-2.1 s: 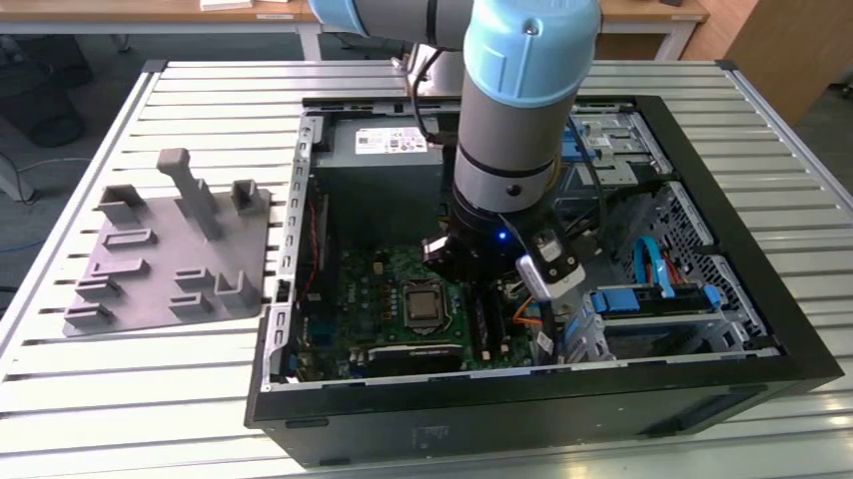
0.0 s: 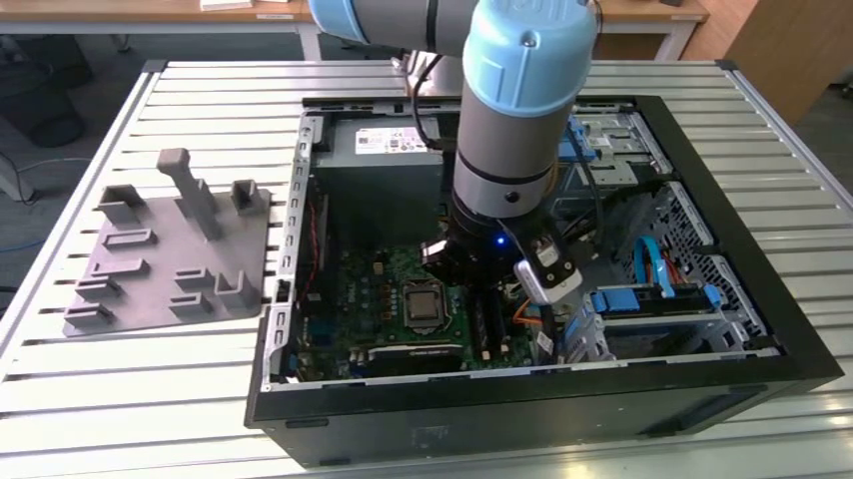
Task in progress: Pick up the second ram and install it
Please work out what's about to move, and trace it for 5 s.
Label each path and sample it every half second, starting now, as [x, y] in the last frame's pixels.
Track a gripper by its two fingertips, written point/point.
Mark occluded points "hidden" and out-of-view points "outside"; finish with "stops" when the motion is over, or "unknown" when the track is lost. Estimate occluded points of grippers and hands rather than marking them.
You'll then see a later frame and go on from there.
gripper: [479, 297]/[469, 297] [481, 290]/[471, 290] [481, 282]/[473, 282] [478, 281]/[478, 281] [478, 281]/[478, 281] [478, 281]/[478, 281] [478, 280]/[478, 280] [475, 268]/[475, 268] [472, 255]/[472, 255] stops

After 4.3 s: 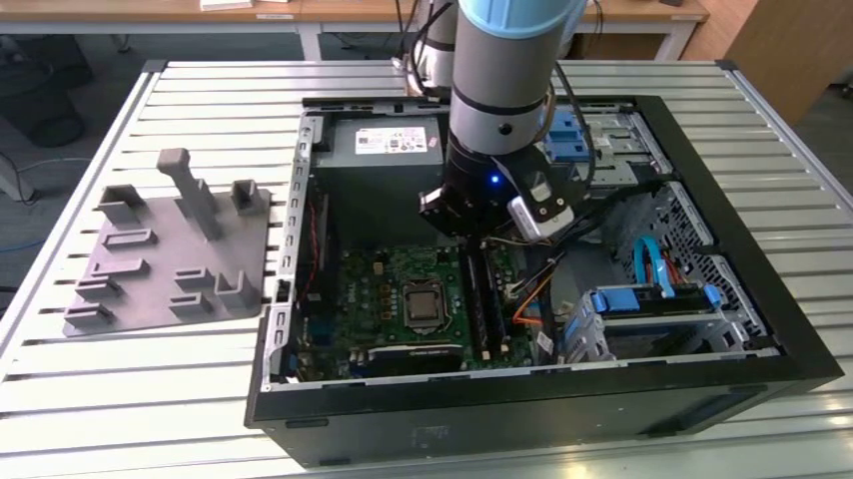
gripper: [471, 252]/[470, 252] [470, 253]/[470, 253] [470, 254]/[469, 254] [469, 256]/[469, 256] [470, 253]/[470, 253] [471, 252]/[471, 252] [472, 262]/[472, 262] [472, 269]/[472, 269] [474, 282]/[474, 282] [478, 288]/[478, 288] [480, 299]/[480, 299]

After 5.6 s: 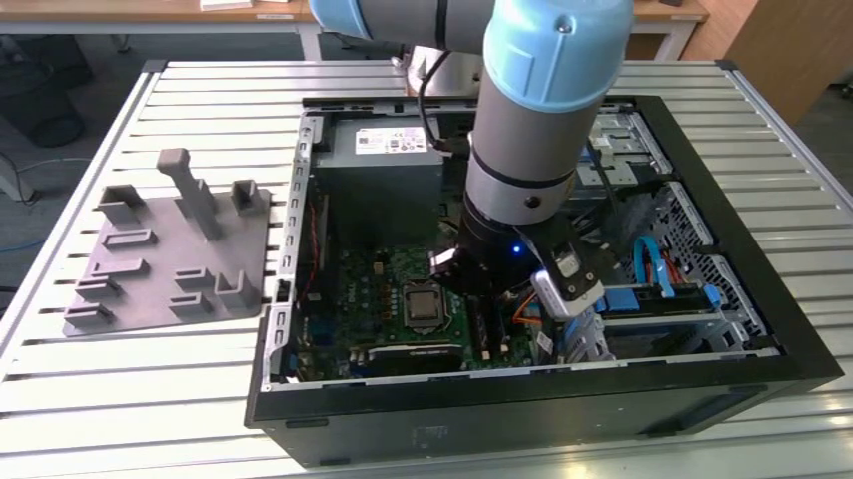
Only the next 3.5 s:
gripper: [481, 309]/[481, 309] [481, 313]/[481, 313] [482, 316]/[482, 316] [483, 312]/[483, 312] [483, 306]/[483, 306] [480, 289]/[480, 289] [477, 274]/[477, 274] [478, 269]/[477, 269]

